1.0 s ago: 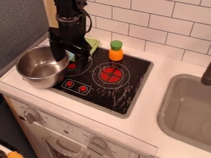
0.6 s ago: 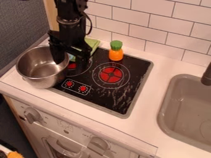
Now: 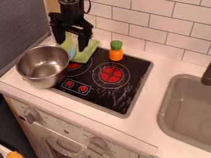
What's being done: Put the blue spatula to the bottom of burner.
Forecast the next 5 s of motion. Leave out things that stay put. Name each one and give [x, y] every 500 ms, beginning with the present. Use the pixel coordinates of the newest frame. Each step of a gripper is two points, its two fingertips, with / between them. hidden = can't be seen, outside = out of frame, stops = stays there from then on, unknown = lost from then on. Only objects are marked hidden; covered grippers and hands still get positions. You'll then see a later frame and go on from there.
blue-handled white spatula: [75, 45] [75, 45] [75, 45] [73, 46] [70, 45] [69, 45] stops
steel pot: [43, 67] [43, 67] [43, 67] [43, 67] [43, 68] [42, 68] [42, 69] [42, 69] [42, 69] [42, 70] [42, 72]
black robot gripper: [60, 44]/[81, 51] [53, 43]/[74, 48] [51, 50]/[72, 57] [54, 55]/[72, 60] [60, 55]/[68, 58] [55, 53]/[70, 57] [52, 51]/[72, 57] [50, 52]/[70, 58] [52, 52]/[72, 58] [53, 56]/[72, 61] [54, 59]/[72, 65]

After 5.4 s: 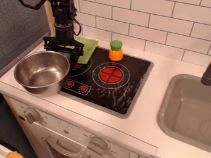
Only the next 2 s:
blue-handled white spatula: [68, 47] [69, 42] [87, 35] [95, 58] [100, 71]
black robot gripper: [55, 62]/[73, 68] [59, 57]/[67, 59] [73, 51]/[80, 52] [79, 73]/[86, 75] [82, 86]/[89, 89]

